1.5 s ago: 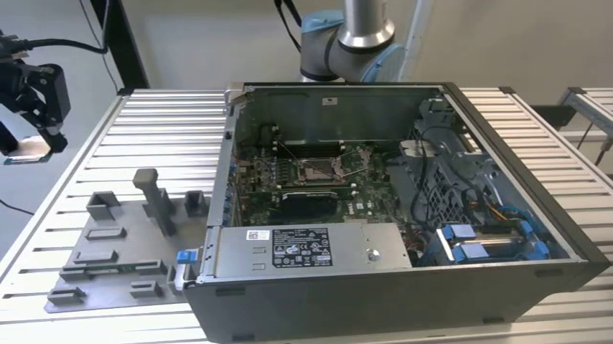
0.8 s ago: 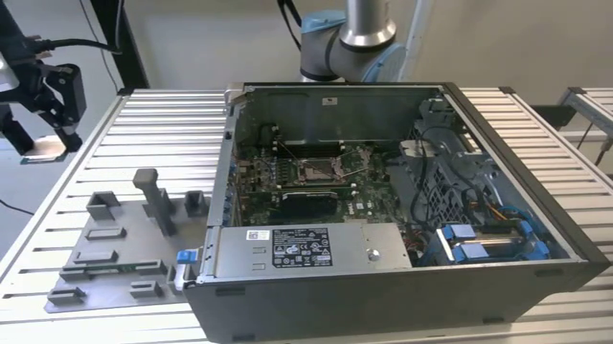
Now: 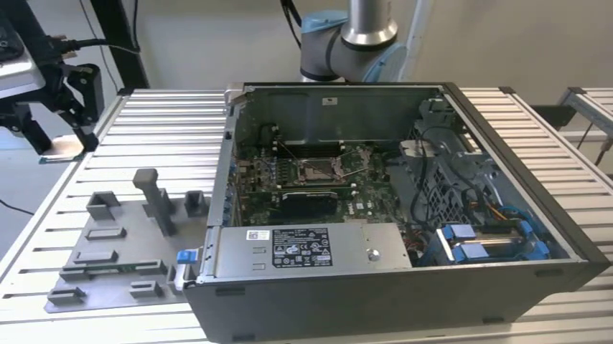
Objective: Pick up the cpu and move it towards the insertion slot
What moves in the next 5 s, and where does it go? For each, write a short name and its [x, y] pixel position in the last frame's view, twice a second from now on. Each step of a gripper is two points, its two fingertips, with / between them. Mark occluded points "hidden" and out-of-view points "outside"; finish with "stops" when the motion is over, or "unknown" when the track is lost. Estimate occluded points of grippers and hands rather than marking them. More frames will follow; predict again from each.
square CPU chip: [62, 148] [74, 148] [85, 148] [96, 147] [109, 147] [121, 146] [134, 146] [145, 146] [155, 146] [165, 145] [174, 145]
gripper: [74, 147]/[74, 147] [86, 147]/[86, 147] [97, 147]/[97, 147] [108, 147]/[108, 147] [117, 147]/[117, 147] [131, 147]/[131, 147] [143, 147]/[143, 147] [154, 147]/[154, 147] [164, 147]/[164, 147] [173, 147]/[173, 147] [182, 147]/[182, 147]

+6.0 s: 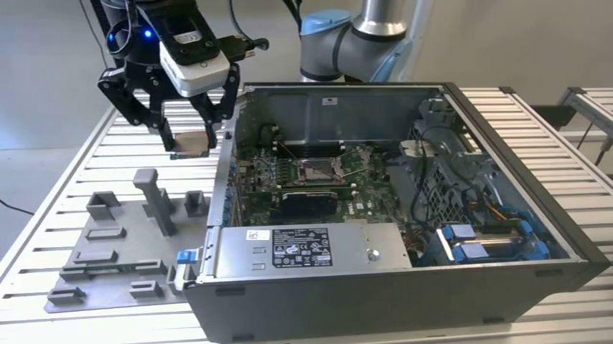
square CPU chip: [191, 144] [199, 144] [210, 144] [221, 143] [231, 143] [242, 143] [252, 143] [262, 143] [273, 142] [283, 142] [293, 142]
gripper: [199, 147]/[199, 147] [209, 147]/[209, 147] [218, 147]/[218, 147] [228, 147]/[228, 147] [238, 146]/[238, 146] [248, 146]/[248, 146] [257, 146]/[257, 146] [267, 146]/[267, 146] [277, 146]/[277, 146] [287, 146]/[287, 146] [297, 146]/[297, 146]

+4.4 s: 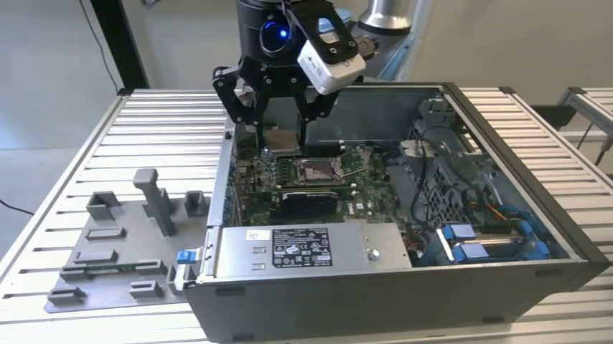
square CPU chip: [281, 142] [291, 142] [301, 142] [311, 142] [321, 141] [330, 141] [339, 141] [344, 140] stops
gripper: [285, 146]/[285, 146] [295, 146]/[295, 146] [304, 146]/[304, 146] [313, 146]/[313, 146] [322, 146]/[322, 146] [331, 146]/[331, 146] [341, 146]/[341, 146] [348, 146]/[348, 146] stops

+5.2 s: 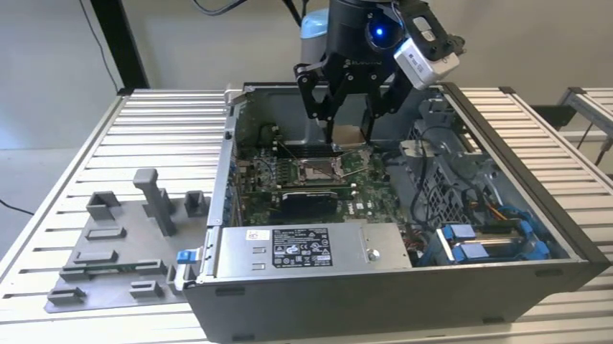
square CPU chip: [348, 137] [344, 133] [340, 130] [337, 128] [334, 125] [332, 123] [331, 120] [329, 118] [327, 116] [325, 113] [324, 111]
gripper: [348, 142]/[348, 142] [345, 139]/[345, 139] [342, 136]/[342, 136] [339, 133]/[339, 133] [336, 131]/[336, 131] [334, 128]/[334, 128] [332, 126]/[332, 126] [331, 124]/[331, 124] [328, 121]/[328, 121] [327, 118]/[327, 118] [325, 115]/[325, 115]

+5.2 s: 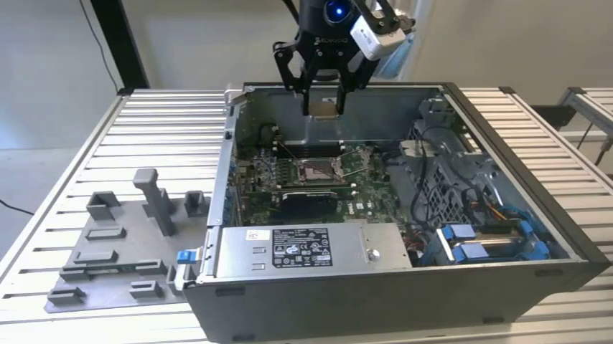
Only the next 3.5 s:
square CPU chip: [323, 110] [322, 107] [321, 105] [321, 103] [320, 102] [322, 100] [323, 97] [324, 96]
gripper: [325, 114]/[325, 114] [324, 111]/[324, 111] [323, 110]/[323, 110] [322, 108]/[322, 108] [321, 105]/[321, 105] [323, 104]/[323, 104] [324, 101]/[324, 101] [325, 97]/[325, 97]

